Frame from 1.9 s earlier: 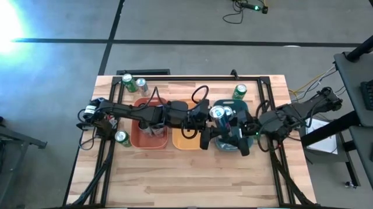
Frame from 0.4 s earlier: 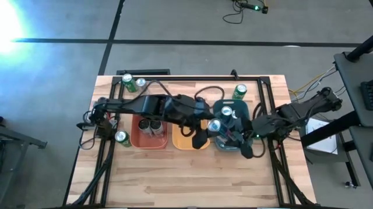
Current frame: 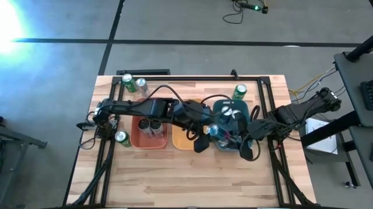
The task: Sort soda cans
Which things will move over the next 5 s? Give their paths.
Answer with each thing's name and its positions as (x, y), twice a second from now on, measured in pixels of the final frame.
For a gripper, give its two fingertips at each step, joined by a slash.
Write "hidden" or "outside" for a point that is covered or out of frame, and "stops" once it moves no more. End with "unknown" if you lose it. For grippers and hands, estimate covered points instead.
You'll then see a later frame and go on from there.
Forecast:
silver and blue soda can: (220, 134) (220, 135) (228, 138) (226, 132) (225, 129) stops
left gripper: (220, 138)/(224, 127) (221, 138)/(225, 128) (227, 138)/(233, 129) (227, 134)/(233, 124) (228, 131)/(233, 121) (228, 130)/(232, 119) (226, 131)/(231, 116) (225, 130)/(229, 115) (223, 127)/(227, 113) (214, 120)/(219, 106) (179, 94)/(185, 83)
right gripper: (220, 140)/(226, 131) (220, 140)/(226, 131) (227, 142)/(231, 130) (235, 139)/(237, 125) (236, 140)/(237, 124) (234, 140)/(236, 125) stops

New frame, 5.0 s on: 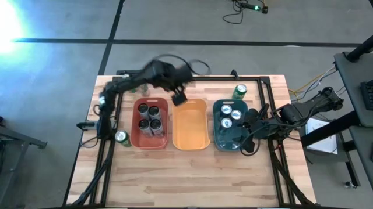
silver and blue soda can: (143, 88) (143, 88) (143, 88) (144, 88) (146, 85) (164, 78) (194, 76) (223, 96) (227, 107) stops
left gripper: (179, 94)/(185, 83) (139, 87)/(150, 83) (137, 89)/(150, 87) (138, 89)/(150, 87) (141, 87)/(152, 83) (161, 82)/(169, 75) (191, 81)/(197, 72) (221, 101)/(226, 92) (224, 111)/(231, 103) (226, 114)/(232, 105) (224, 114)/(233, 101)
right gripper: (233, 140)/(236, 125) (226, 137)/(232, 123) (224, 138)/(229, 125) (223, 139)/(228, 126) (222, 139)/(228, 127) (223, 131)/(227, 113) (225, 119)/(227, 96) (226, 119)/(228, 96) (225, 111)/(226, 92) (223, 113)/(223, 93) (224, 113)/(227, 100)

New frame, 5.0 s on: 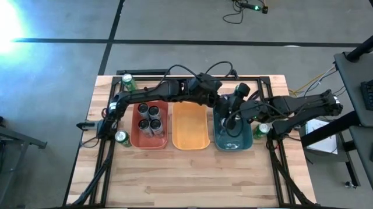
silver and blue soda can: (229, 109) (238, 113) (239, 124) (237, 130) (237, 127) (234, 130) (231, 132) (230, 133) (229, 134) (227, 134) (225, 135)
left gripper: (224, 114)/(233, 101) (216, 112)/(220, 96) (222, 118)/(225, 100) (232, 125)/(235, 107) (237, 128)/(240, 112) (232, 132)/(237, 117) (230, 133)/(237, 120) (231, 134)/(238, 123) (231, 135)/(238, 123) (231, 134)/(238, 122) (224, 132)/(230, 118)
right gripper: (224, 113)/(227, 100) (235, 118)/(238, 106) (237, 129)/(240, 118) (236, 135)/(238, 124) (234, 133)/(236, 122) (233, 136)/(234, 125) (230, 138)/(231, 127) (228, 139)/(230, 128) (227, 139)/(229, 128) (226, 140)/(228, 127) (229, 139)/(229, 123)

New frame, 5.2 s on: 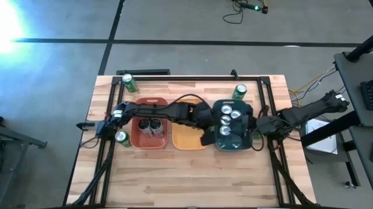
silver and blue soda can: (224, 135) (224, 135) (225, 135) (229, 135) (233, 134) stops
left gripper: (220, 132)/(224, 117) (221, 134)/(224, 119) (221, 135)/(226, 122) (223, 134)/(228, 122) (224, 133)/(228, 121) (218, 129)/(222, 116) (209, 125)/(213, 112) (192, 121)/(197, 113) (179, 119)/(184, 117) (177, 119)/(181, 117) (176, 115)/(180, 113)
right gripper: (230, 138)/(231, 121) (240, 134)/(241, 118) (240, 134)/(241, 118) (236, 137)/(236, 123) (231, 140)/(231, 128) (226, 139)/(226, 128) (225, 138)/(226, 128) (231, 131)/(231, 120) (233, 110)/(237, 102) (232, 92)/(245, 94) (233, 90)/(247, 93)

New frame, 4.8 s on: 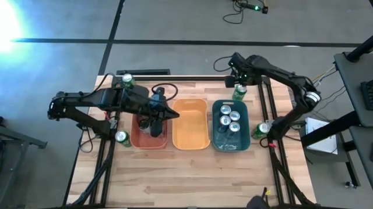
green soda can: (239, 93) (239, 93) (239, 91) (230, 86) (200, 92) (196, 108) (197, 112) stops
left gripper: (176, 117)/(180, 115) (177, 113)/(180, 111) (176, 113)/(180, 111) (173, 112)/(177, 110) (160, 107)/(164, 105) (159, 108)/(163, 104) (156, 112)/(159, 107) (156, 112)/(159, 107) (155, 112)/(159, 107) (140, 95)/(146, 90) (125, 77)/(133, 73)
right gripper: (233, 89)/(247, 92) (233, 91)/(247, 94) (233, 89)/(245, 93) (224, 83)/(235, 88) (196, 88)/(203, 97) (191, 104)/(200, 111) (192, 108)/(202, 115) (192, 109)/(202, 116) (190, 106)/(203, 115) (189, 105)/(202, 112) (188, 103)/(201, 109)

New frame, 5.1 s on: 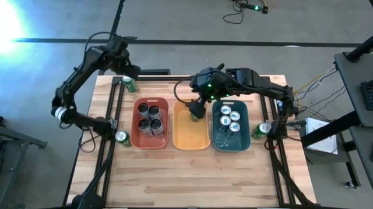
left gripper: (122, 74)/(131, 69) (121, 74)/(132, 70) (120, 74)/(133, 71) (120, 74)/(133, 71) (121, 73)/(135, 73) (121, 73)/(136, 74) (120, 76)/(135, 78) stops
right gripper: (188, 103)/(201, 109) (186, 100)/(200, 107) (187, 101)/(200, 108) (192, 106)/(206, 110) (195, 108)/(209, 112) (202, 110)/(216, 114) (209, 104)/(223, 110) (213, 105)/(227, 109) (221, 103)/(235, 107) (229, 102)/(243, 107) (232, 103)/(246, 108)

